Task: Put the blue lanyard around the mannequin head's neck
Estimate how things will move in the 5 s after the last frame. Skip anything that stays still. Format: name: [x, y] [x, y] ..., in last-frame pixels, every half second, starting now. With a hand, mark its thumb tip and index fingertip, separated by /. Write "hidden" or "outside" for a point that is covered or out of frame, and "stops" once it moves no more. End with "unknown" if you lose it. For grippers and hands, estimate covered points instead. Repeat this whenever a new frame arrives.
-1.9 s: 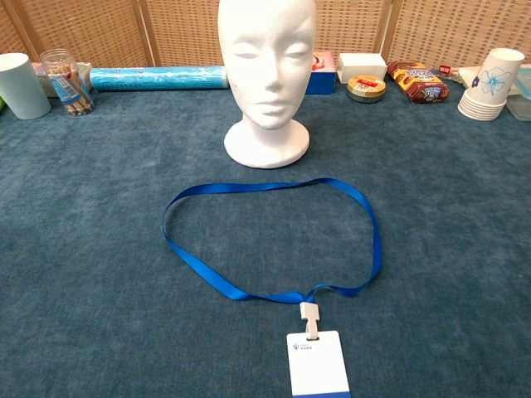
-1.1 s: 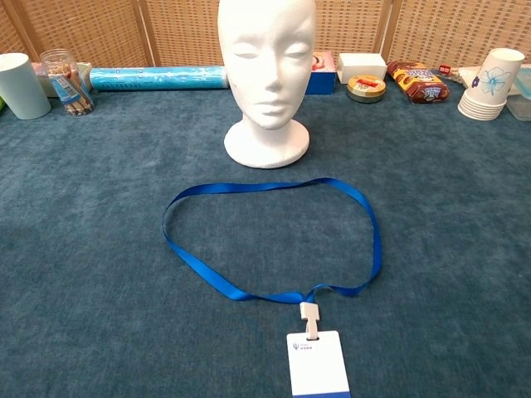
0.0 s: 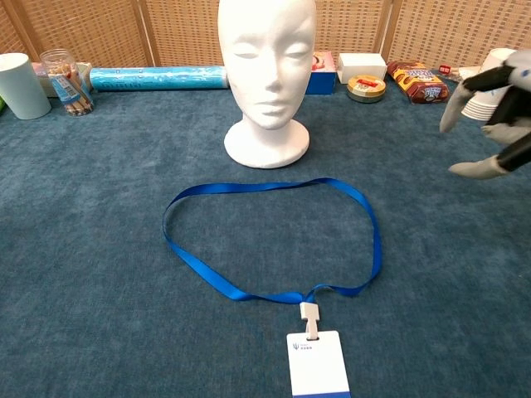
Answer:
right robot hand: [451, 169]/[444, 130] [381, 188]/[382, 159] [355, 197]/[359, 173] [360, 208]/[364, 187] [360, 207]/[365, 189] [363, 206]/[369, 190] [363, 204]/[368, 192] [358, 204]/[364, 195] [359, 204]/[365, 197] [363, 203]/[368, 199] [359, 202]/[363, 198]

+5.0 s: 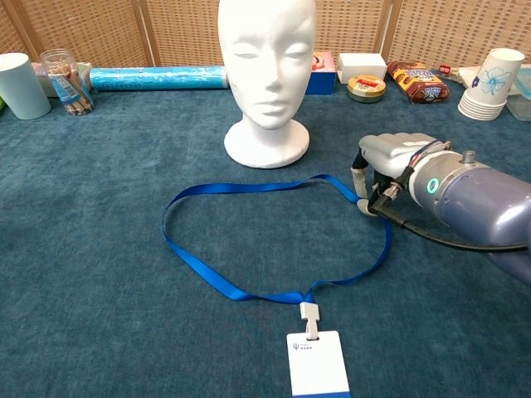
left robot hand: outside [55, 186]/[47, 163] [112, 188]/[98, 175] [158, 195]/[141, 185] [182, 200]/[164, 189] [189, 204]/[172, 192] [192, 205]/[175, 193] [189, 203]/[173, 195] [186, 201]/[172, 195] [184, 199]/[170, 195] [178, 195]/[165, 192]
right robot hand: [359, 202]/[363, 198] [358, 206]/[360, 201] [356, 208]/[359, 203] [361, 209]/[363, 204] [367, 211]/[369, 206] [369, 211]/[372, 206] [371, 211]/[373, 207] [373, 212]/[376, 207] [372, 212]/[374, 208] [371, 212]/[373, 208] [369, 208]/[372, 203]

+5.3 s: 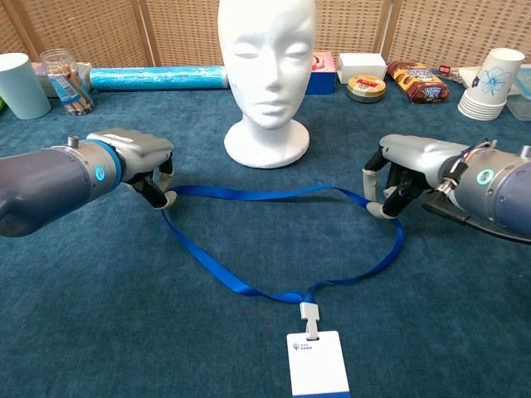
blue lanyard with badge: [287, 283] [286, 273] [278, 248] [262, 158] [263, 91] [273, 68] [274, 60] [274, 56] [276, 55] [277, 57] [276, 64]
left robot hand: [174, 193]/[162, 190] [168, 175]/[154, 175] [149, 120]/[133, 123] outside outside outside outside outside outside outside outside
right robot hand: [368, 206]/[371, 201] [374, 181]/[376, 175] [380, 125]/[383, 117] outside outside outside outside outside outside outside outside

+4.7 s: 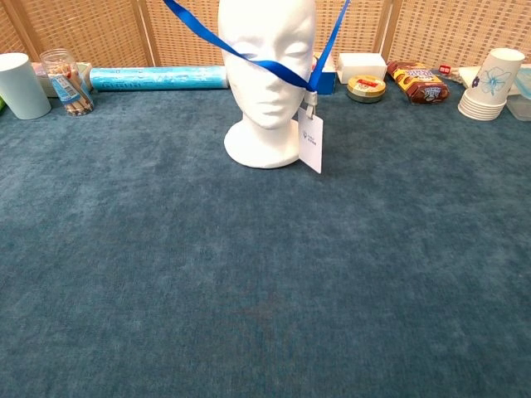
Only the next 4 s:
blue lanyard with badge: [277, 59] [275, 67] [279, 73] [282, 103] [284, 143] stops
left robot hand: outside outside outside [179, 8]/[135, 11] [164, 14]/[105, 14] [60, 43]/[47, 8] outside outside outside

